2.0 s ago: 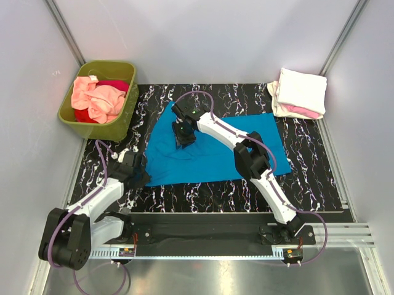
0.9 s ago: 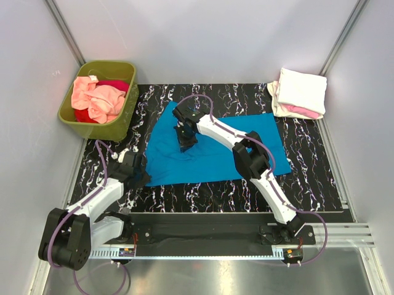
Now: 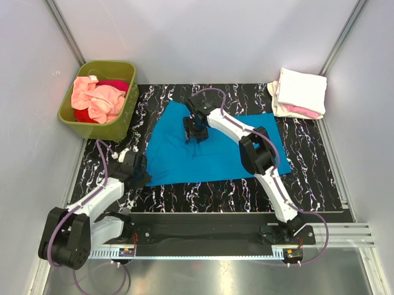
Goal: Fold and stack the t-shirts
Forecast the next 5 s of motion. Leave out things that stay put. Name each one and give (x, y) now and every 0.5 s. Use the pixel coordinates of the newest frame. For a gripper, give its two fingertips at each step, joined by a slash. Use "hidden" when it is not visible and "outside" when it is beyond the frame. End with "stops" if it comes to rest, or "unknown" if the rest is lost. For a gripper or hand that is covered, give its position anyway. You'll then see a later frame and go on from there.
blue t-shirt: (212, 149) (209, 151) (208, 151) (208, 157) (207, 160) stops
left gripper: (145, 185)/(148, 183) (139, 177)/(152, 168) (141, 175)/(160, 167) (142, 183)/(162, 175) (139, 165)/(161, 157) (151, 103)/(167, 100) (161, 111)/(171, 108) (167, 112)/(174, 110) (171, 114)/(175, 113) (170, 112)/(173, 111) (168, 125)/(171, 124)
right gripper: (187, 141)/(199, 143) (228, 133)/(245, 140) (246, 152)/(264, 159) (250, 173)/(268, 183) (250, 169)/(267, 181) (229, 176)/(246, 182) (224, 178)/(238, 184) (223, 178)/(237, 184) (223, 176)/(238, 182) (251, 133)/(265, 142) (269, 117)/(283, 128)

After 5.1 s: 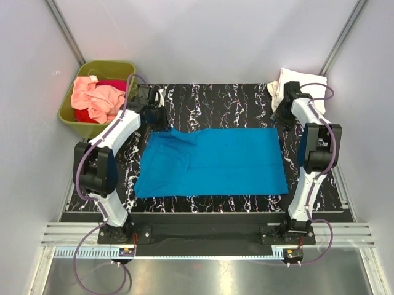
blue t-shirt: (211, 163) (211, 163) (211, 163) (212, 162) (211, 169) (211, 171) (212, 172) (212, 172) (211, 172) (205, 168) (204, 169)
left gripper: (167, 130)/(171, 129) (168, 133)/(172, 131) (167, 129)/(171, 127) (160, 131)/(164, 129) (154, 148)/(157, 146) (147, 163)/(154, 161) (140, 175)/(155, 172) (143, 173)/(159, 169) (158, 163)/(169, 161) (182, 111)/(200, 104) (147, 119)/(169, 113)
right gripper: (271, 120)/(285, 130) (272, 125)/(278, 129) (273, 127)/(276, 129) (279, 125)/(282, 128) (278, 143)/(281, 145) (278, 149)/(284, 152) (267, 150)/(282, 156) (249, 149)/(267, 157) (246, 163)/(258, 167) (205, 159)/(225, 159) (192, 133)/(207, 133)

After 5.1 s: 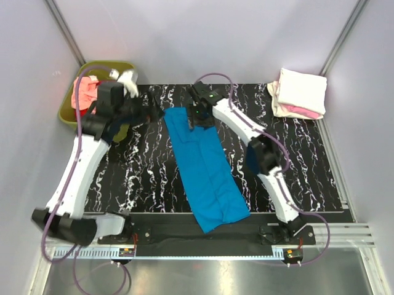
blue t-shirt: (204, 169) (207, 165) (213, 153) (213, 151) (213, 151) (213, 151) (213, 151) (213, 151) (212, 151) (211, 149) (209, 137)
left gripper: (141, 122)/(163, 116) (135, 159)/(154, 154) (137, 166)/(157, 161) (144, 178)/(165, 173) (163, 196)/(183, 192) (181, 205)/(196, 202) (189, 206)/(198, 203) (193, 208)/(198, 206) (190, 207)/(194, 205) (187, 200)/(191, 198) (185, 161)/(189, 159)
right gripper: (191, 129)/(205, 128) (191, 127)/(203, 129) (203, 112)/(215, 116) (211, 108)/(227, 115) (234, 135)/(250, 144) (245, 195)/(256, 204) (242, 200)/(249, 204) (242, 202)/(245, 204) (242, 201)/(245, 203) (240, 195)/(243, 197) (234, 156)/(237, 158)

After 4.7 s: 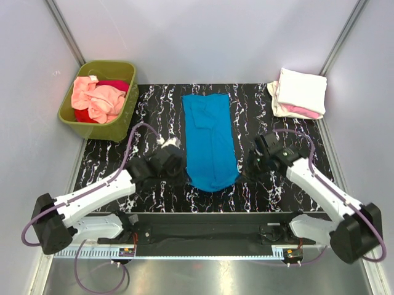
blue t-shirt: (209, 142) (209, 133) (209, 130) (209, 130) (209, 130) (209, 130) (209, 130) (209, 130) (209, 132) (212, 143) (212, 155)
left gripper: (187, 183)/(191, 181) (184, 145)/(187, 144) (184, 130)/(188, 129) (176, 121)/(190, 118) (165, 116)/(188, 111) (167, 152)/(190, 148) (177, 165)/(193, 163) (184, 167)/(191, 165) (187, 167)/(190, 166) (188, 173)/(192, 171) (186, 171)/(189, 169)
right gripper: (237, 178)/(240, 180) (232, 141)/(235, 143) (230, 127)/(233, 129) (230, 116)/(239, 121) (235, 117)/(248, 123) (232, 155)/(243, 161) (233, 160)/(236, 162) (233, 160)/(236, 162) (233, 162)/(236, 164) (236, 169)/(239, 171) (237, 162)/(240, 164)

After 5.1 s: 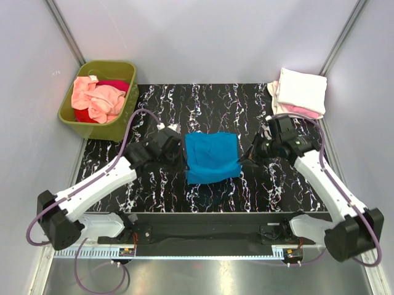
blue t-shirt: (212, 157) (213, 155) (213, 152) (211, 146) (207, 144) (198, 148) (198, 148) (199, 148) (206, 144) (247, 115) (265, 103)
left gripper: (185, 171)/(189, 169) (185, 153)/(189, 151) (186, 138)/(189, 136) (174, 130)/(187, 127) (164, 130)/(185, 126) (157, 140)/(180, 135) (149, 146)/(170, 143) (142, 154)/(162, 150) (135, 166)/(152, 162) (130, 169)/(146, 165) (122, 171)/(137, 167)
right gripper: (238, 161)/(241, 163) (237, 143)/(240, 145) (235, 130)/(238, 132) (234, 121)/(243, 126) (229, 136)/(240, 142) (217, 156)/(228, 159) (225, 140)/(241, 145) (220, 139)/(232, 145) (229, 134)/(233, 136) (256, 98)/(260, 100) (275, 86)/(278, 87)

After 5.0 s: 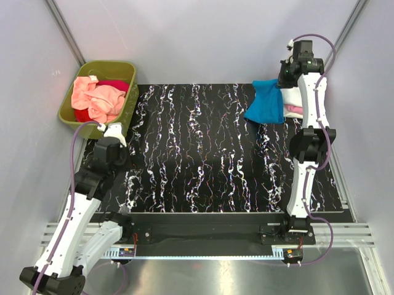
blue t-shirt: (267, 103) (278, 83) (294, 70) (296, 73) (299, 85) (299, 95) (302, 87) stops
right gripper: (276, 85)/(280, 87) (289, 69)/(292, 71) (308, 59)/(311, 61) (309, 60)/(311, 62) (318, 72)/(320, 75) (314, 90)/(316, 93) (316, 76)/(319, 80) (314, 76)/(322, 85) (329, 72)/(338, 92) (302, 86)/(311, 95) (292, 88)/(300, 93)

